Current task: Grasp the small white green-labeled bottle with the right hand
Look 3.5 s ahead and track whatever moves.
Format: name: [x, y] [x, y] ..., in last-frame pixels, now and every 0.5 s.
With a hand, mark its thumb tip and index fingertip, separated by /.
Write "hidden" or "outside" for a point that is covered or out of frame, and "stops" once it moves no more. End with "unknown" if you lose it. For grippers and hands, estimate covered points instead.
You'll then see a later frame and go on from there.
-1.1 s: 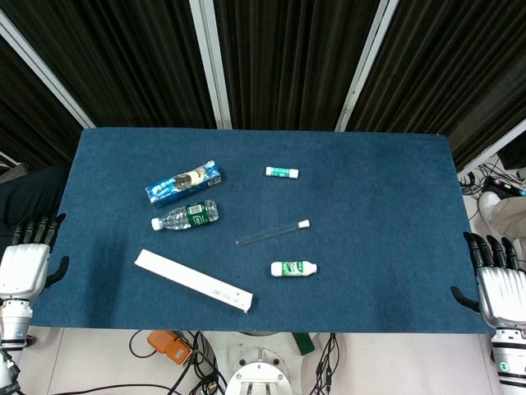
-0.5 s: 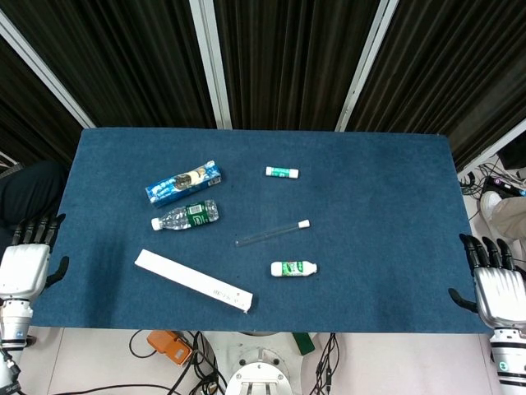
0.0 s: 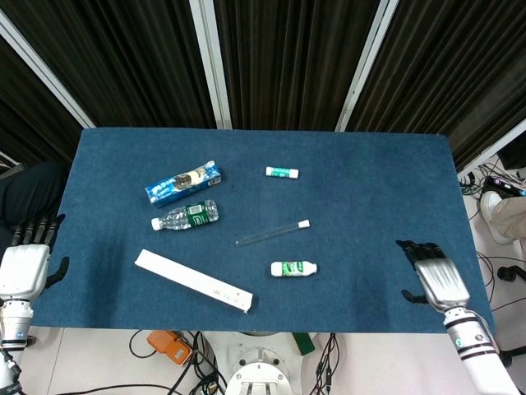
right robot hand: [403, 292]/[397, 241] [334, 287]/[320, 247] [302, 283]/[288, 250] [291, 280]/[279, 252] [286, 278]/[277, 254] [283, 277]/[276, 257] [279, 278]/[273, 259] [277, 275]/[273, 257]

